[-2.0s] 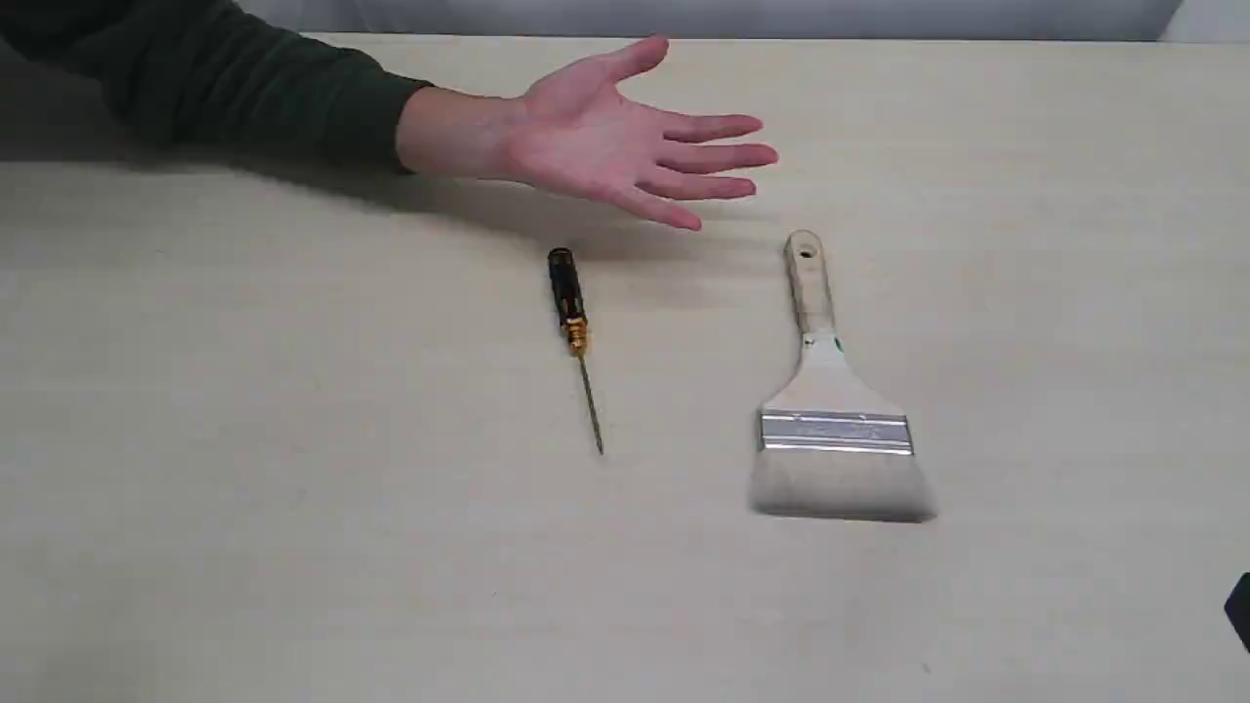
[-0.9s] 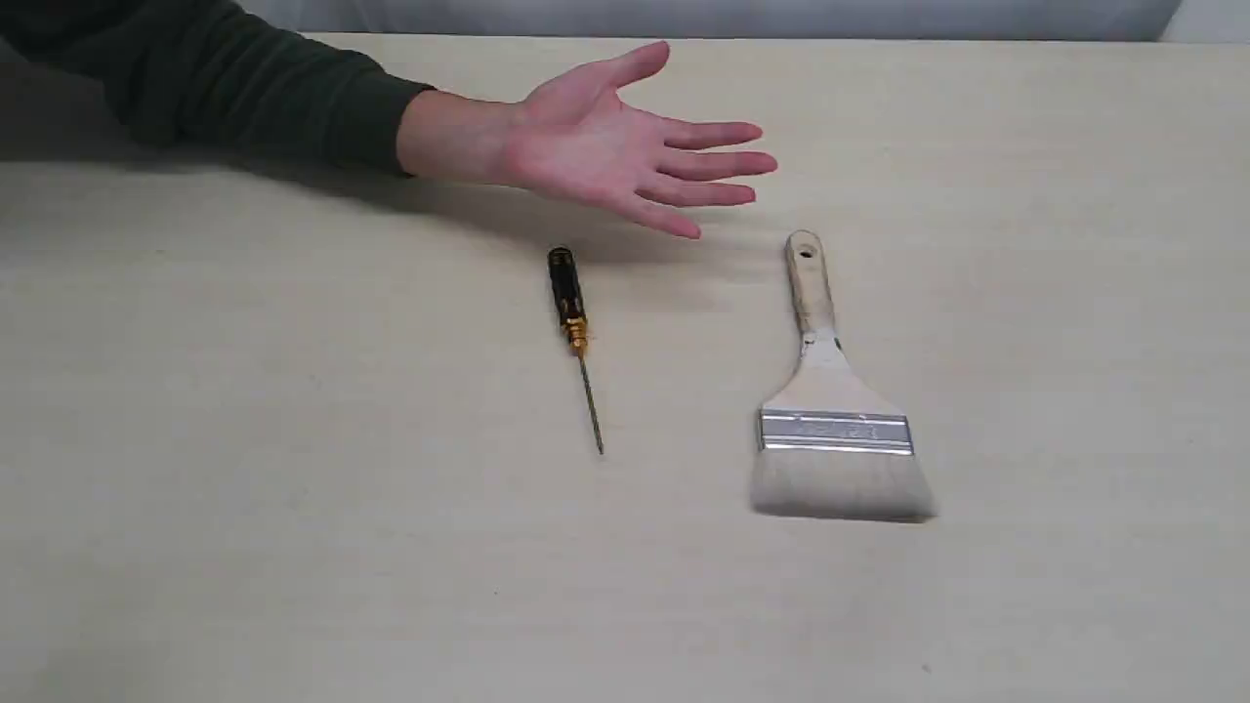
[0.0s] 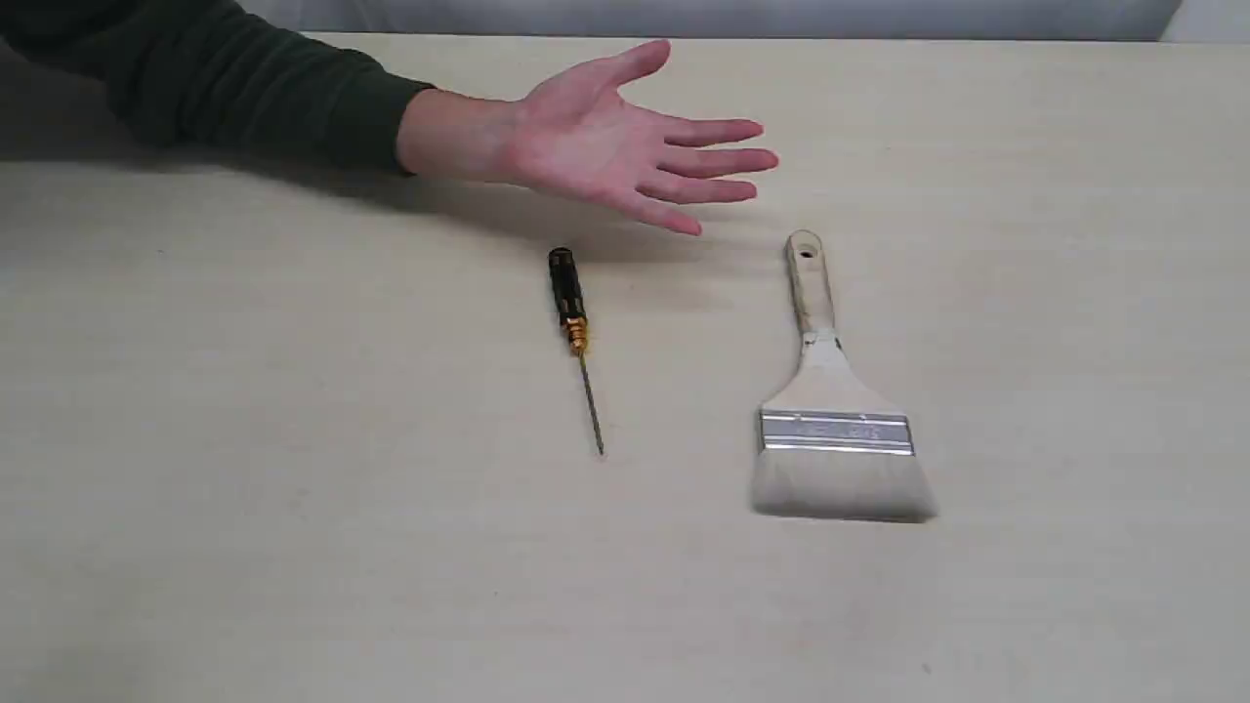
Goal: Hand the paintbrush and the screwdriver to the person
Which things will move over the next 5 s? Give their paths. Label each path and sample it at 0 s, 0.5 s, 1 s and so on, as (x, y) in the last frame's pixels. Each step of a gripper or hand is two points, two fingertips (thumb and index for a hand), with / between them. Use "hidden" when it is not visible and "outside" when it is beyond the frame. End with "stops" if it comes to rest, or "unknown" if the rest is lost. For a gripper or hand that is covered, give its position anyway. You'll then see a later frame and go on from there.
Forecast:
wide paintbrush with wooden handle: (832, 396) (832, 396) (832, 396) (832, 396) (832, 396) (832, 396) (832, 396) (832, 396) (838, 396) (855, 385) (912, 328)
person's hand: (664, 45)/(760, 129) (664, 47)/(760, 131) (664, 45)/(760, 127) (660, 31)/(759, 102) (650, 14)/(756, 69) (649, 6)/(756, 63) (650, 8)/(757, 66) stops
robot's right gripper: outside outside (1192, 4)/(1200, 7) (911, 112)/(918, 112) (874, 202)/(883, 201) (800, 273)/(883, 267) (771, 308)/(849, 304) (774, 342)/(852, 339) (783, 358)/(845, 356) (801, 353)/(845, 349) (882, 298)/(931, 288)

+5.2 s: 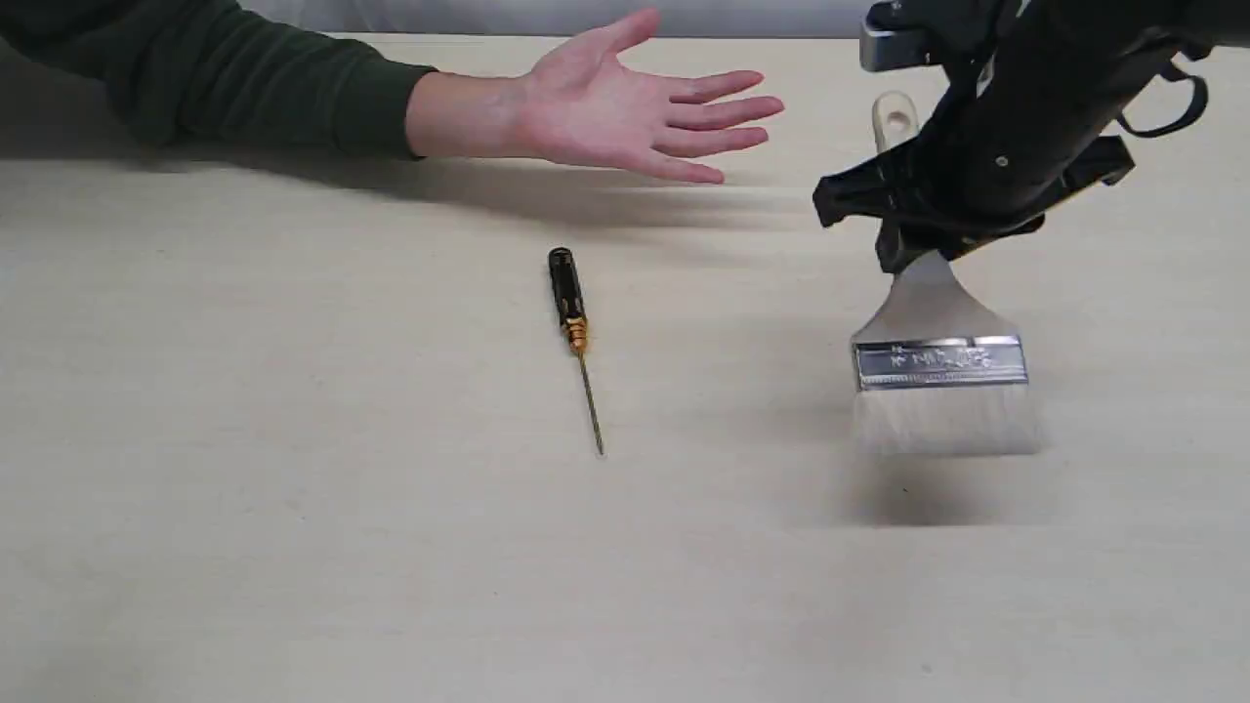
wide paintbrush with wooden handle: (932, 309) (842, 136) (742, 93) (668, 79) (656, 92) (650, 80) (637, 64) (625, 57) hidden hidden hidden
person's hand: (654, 16)/(760, 76) (656, 16)/(760, 78) (655, 16)/(761, 72) (649, 19)/(761, 68) (636, 24)/(759, 67) (624, 16)/(742, 43) (602, 4)/(699, 22) (584, 0)/(662, 23) outside outside outside
robot's right gripper: (883, 253)/(934, 245) (796, 72)/(849, 65) (709, 2)/outside (623, 20)/(667, 16) (617, 47)/(664, 41) outside (595, 0)/outside (509, 15)/outside (572, 175)/(640, 147) (558, 271)/(643, 238) (539, 306)/(619, 276)

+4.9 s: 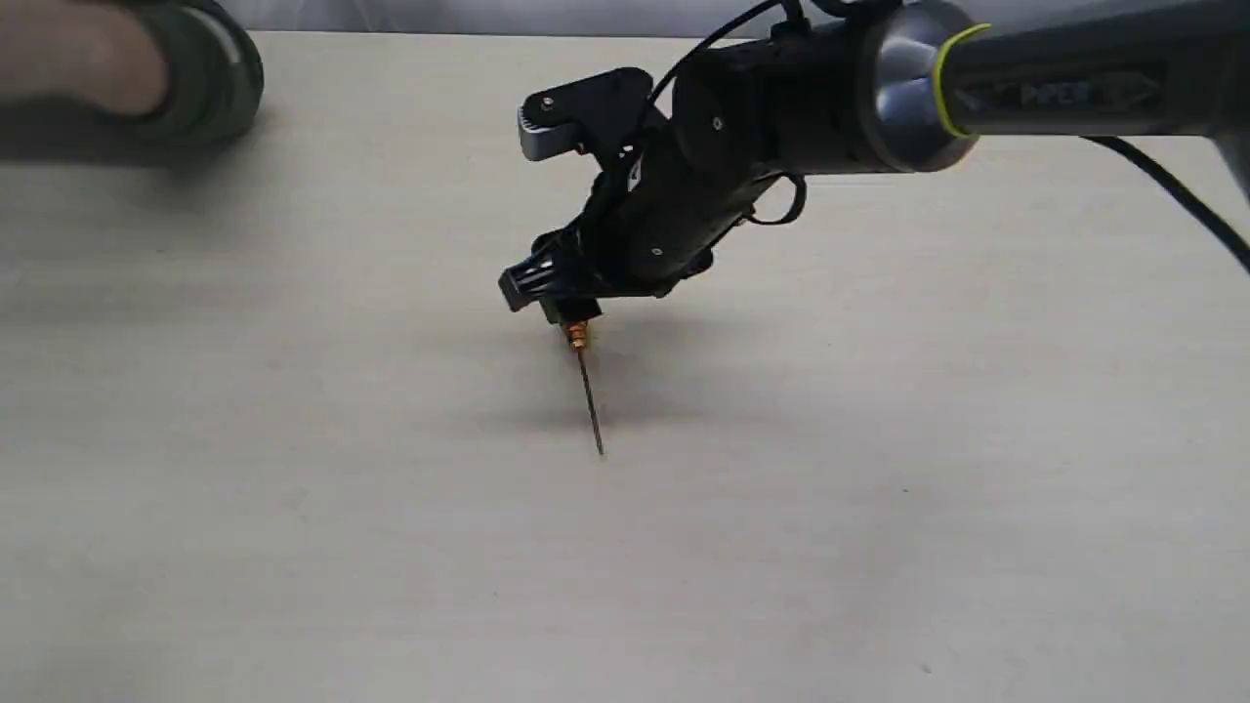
black and gold screwdriver: (576, 336) (576, 336) (579, 333) (595, 319) (611, 305) (614, 194) (624, 102) (645, 64) (642, 91) (656, 78) (625, 49)
person's hand: outside (629, 0)/(738, 23) (678, 3)/(766, 57) (669, 9)/(767, 67) (660, 16)/(768, 78) (655, 20)/(768, 86) (648, 22)/(768, 88) (637, 20)/(767, 77) (626, 20)/(762, 63) (611, 16)/(728, 48) (596, 2)/(611, 23)
robot's right gripper: (547, 312)/(627, 282) (518, 309)/(596, 284) (537, 314)/(592, 294) (564, 319)/(590, 308) (571, 284)/(598, 272) (596, 194)/(627, 181) (557, 16)/(590, 5) (603, 47)/(631, 38) (597, 60)/(629, 50) (586, 48)/(663, 25) (649, 36)/(667, 30)

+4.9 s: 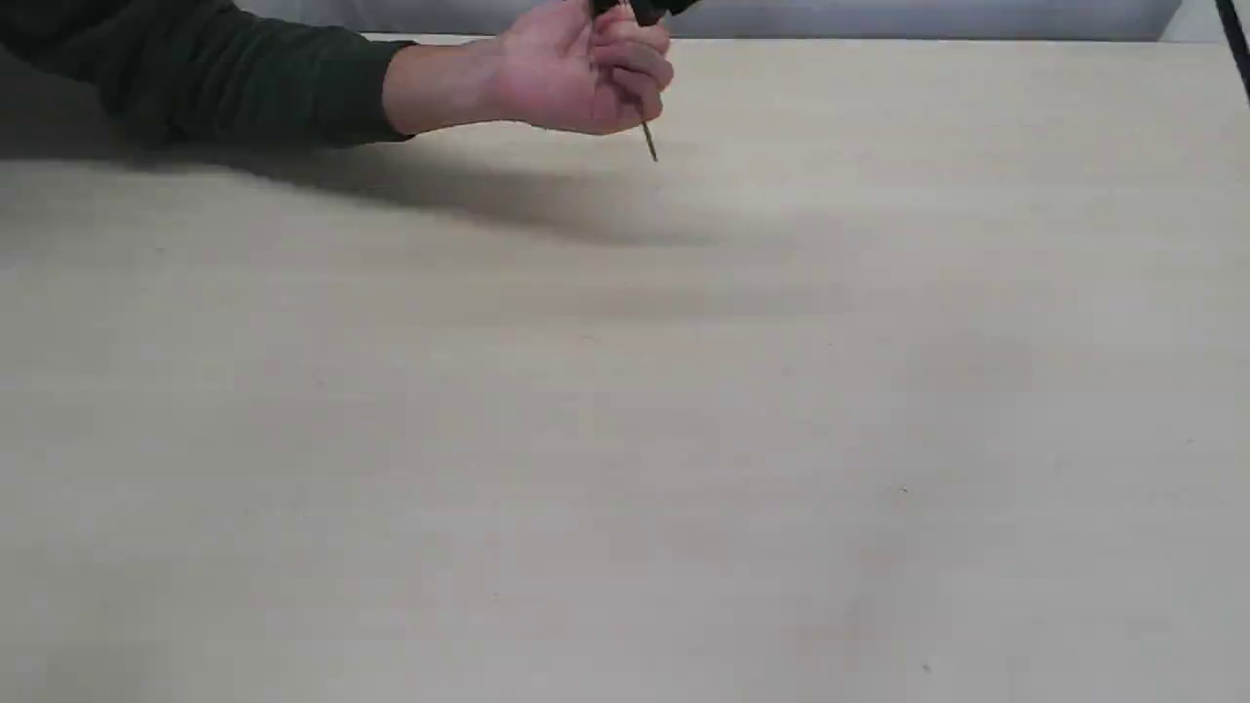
robot's right gripper: (634, 11)/(665, 1) (708, 31)/(716, 28) (873, 64)/(882, 62) (1075, 160)/(1085, 157) outside outside (1180, 407)/(1188, 402) (1169, 418)/(1177, 413) (1168, 418)/(1176, 414) (1229, 420)/(1239, 418) outside

